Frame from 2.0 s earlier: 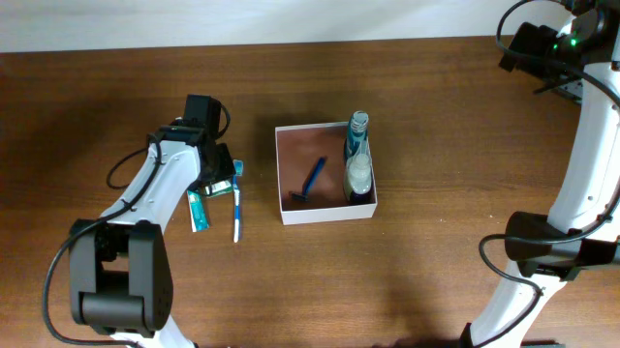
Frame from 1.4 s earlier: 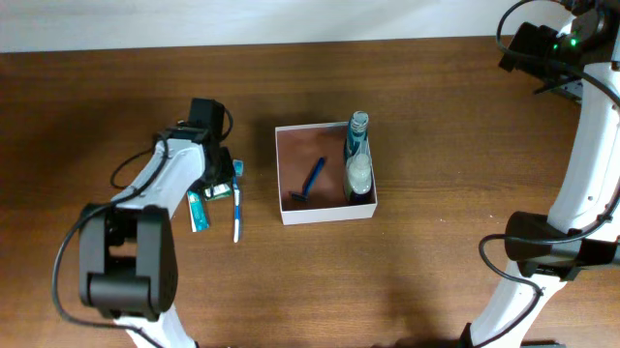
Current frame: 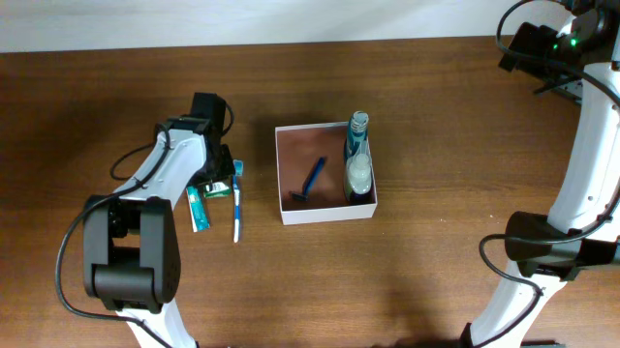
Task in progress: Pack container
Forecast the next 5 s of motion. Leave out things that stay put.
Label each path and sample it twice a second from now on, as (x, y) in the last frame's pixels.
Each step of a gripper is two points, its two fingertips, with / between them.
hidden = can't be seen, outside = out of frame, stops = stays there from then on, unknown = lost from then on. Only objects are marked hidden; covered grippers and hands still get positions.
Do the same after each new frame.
green and white soap box: (217, 181) (212, 182) (208, 183) (208, 183) (209, 183) (211, 182) (213, 181) (220, 159) (259, 132) (304, 148) (307, 167)
robot's left gripper: (205, 179)/(216, 176) (199, 173)/(224, 166) (198, 172)/(228, 165) (197, 172)/(228, 166) (197, 174)/(229, 170) (200, 178)/(228, 173) (204, 177)/(224, 174) (202, 150)/(223, 148) (257, 112)/(280, 112) (298, 138)/(320, 140) (299, 158)/(321, 158)

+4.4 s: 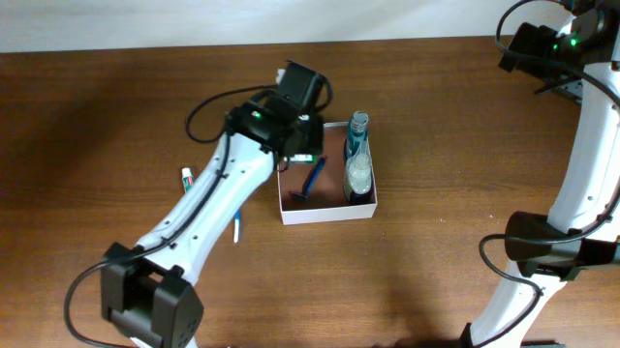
green and white soap box: (303, 143) (307, 165) (306, 176) (305, 179) (302, 177) (300, 175) stops
robot's left gripper: (292, 133)/(315, 134) (299, 155)/(321, 156) (299, 169)/(319, 169) (298, 172)/(318, 172) (293, 171)/(316, 170) (296, 157)/(320, 157) (280, 132)/(306, 131) (231, 138)/(261, 135) (234, 163)/(258, 162) (228, 194)/(251, 193) (237, 196)/(253, 195)

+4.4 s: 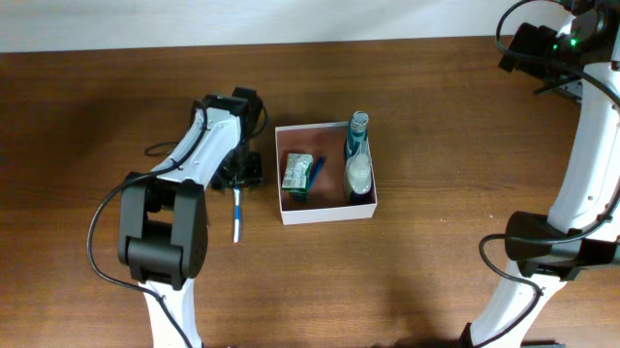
blue and white toothbrush: (236, 201) (238, 201) (240, 201) (242, 201) (245, 178) (248, 155) (304, 144) (310, 152) (308, 160) (314, 170) (328, 174)
robot's left gripper: (228, 190)/(251, 189) (234, 196)/(255, 194) (240, 198)/(250, 198) (243, 203)/(245, 203) (233, 206)/(235, 206) (246, 151)/(249, 151) (304, 139)/(307, 139) (310, 150)/(312, 150) (307, 165)/(309, 165) (305, 171)/(310, 171) (302, 170)/(311, 169)

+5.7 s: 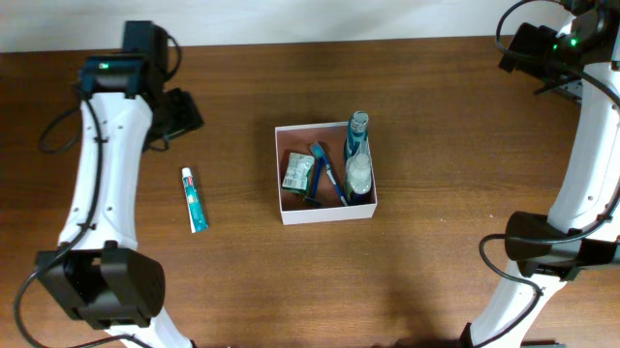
teal toothpaste tube: (194, 200) (194, 200) (194, 200) (194, 200) (194, 200) (195, 199) (198, 188) (225, 165) (281, 144) (299, 161) (298, 171)
robot's left gripper: (155, 142)/(194, 125) (158, 166)/(186, 156) (179, 198)/(205, 190) (183, 206)/(207, 198) (186, 194)/(203, 188) (189, 192)/(200, 189) (194, 192)/(197, 192) (218, 128)/(221, 127) (280, 129)/(283, 128) (298, 147)/(301, 146) (297, 157)/(300, 157)

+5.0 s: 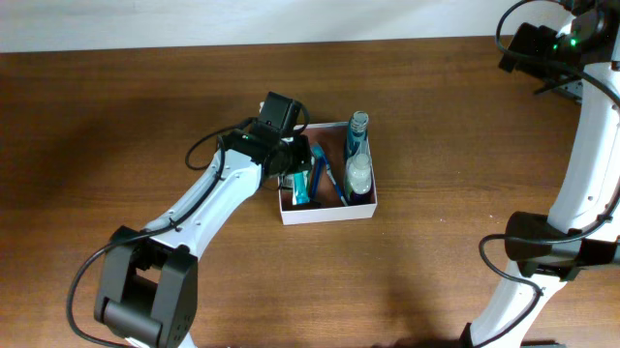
teal toothpaste tube: (298, 171) (297, 174) (298, 175) (295, 176) (288, 178) stops
robot's left gripper: (297, 157)/(300, 157) (297, 160)/(300, 159) (295, 160)/(300, 159) (294, 166)/(299, 165) (303, 146)/(318, 143) (234, 123)/(248, 116) (171, 142)/(209, 116) stops
robot's right gripper: (509, 64)/(563, 88) (509, 64)/(563, 88) (509, 64)/(563, 88) (509, 64)/(563, 88) (509, 64)/(563, 88) (509, 64)/(563, 88) (509, 64)/(563, 88) (509, 64)/(563, 88) (509, 64)/(563, 88) outside outside

